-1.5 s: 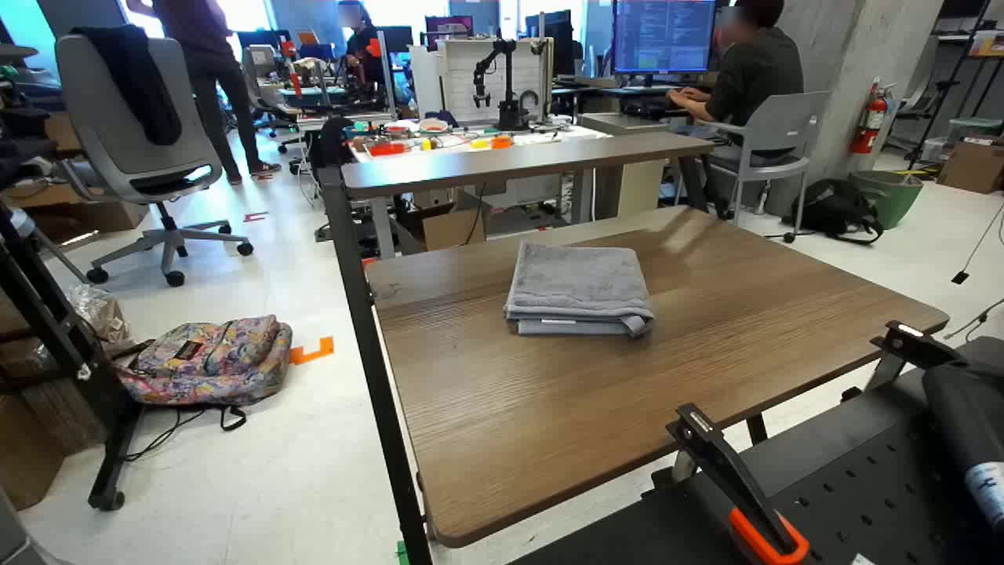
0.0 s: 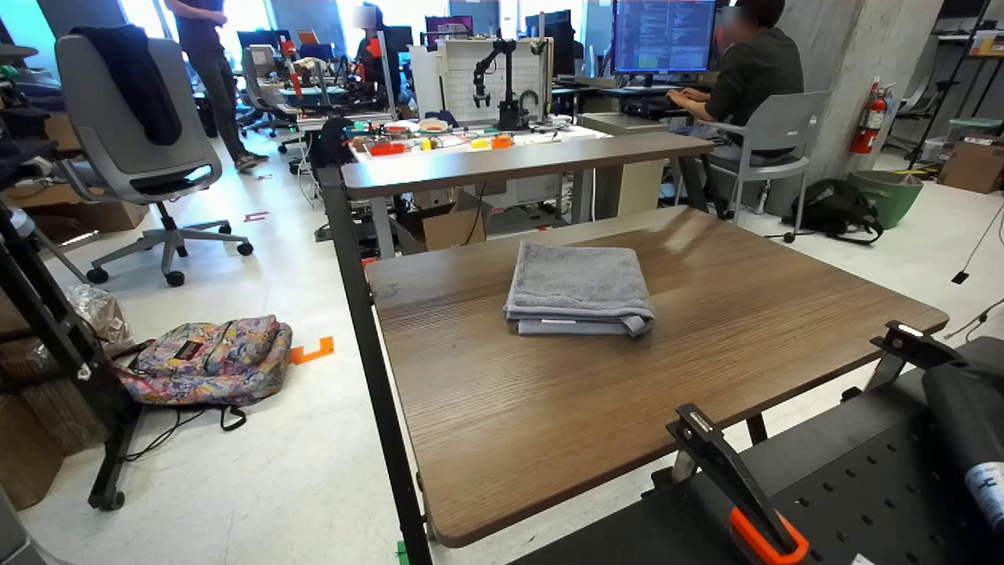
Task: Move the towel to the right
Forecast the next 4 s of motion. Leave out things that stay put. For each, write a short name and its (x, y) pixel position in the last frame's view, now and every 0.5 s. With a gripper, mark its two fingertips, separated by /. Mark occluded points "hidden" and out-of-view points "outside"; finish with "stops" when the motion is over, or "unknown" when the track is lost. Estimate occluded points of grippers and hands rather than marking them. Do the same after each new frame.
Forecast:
folded gray towel: (579, 289) (579, 289) (579, 289) (579, 289) (579, 289) (590, 286) (622, 279) (668, 270) (714, 261)
gripper: outside (736, 35)/(651, 41) (627, 184)/(548, 197) (595, 244)/(525, 256) (601, 264)/(536, 275) (618, 282)/(555, 291) (658, 273)/(596, 279) (747, 253)/(684, 257) (768, 250)/(705, 251)

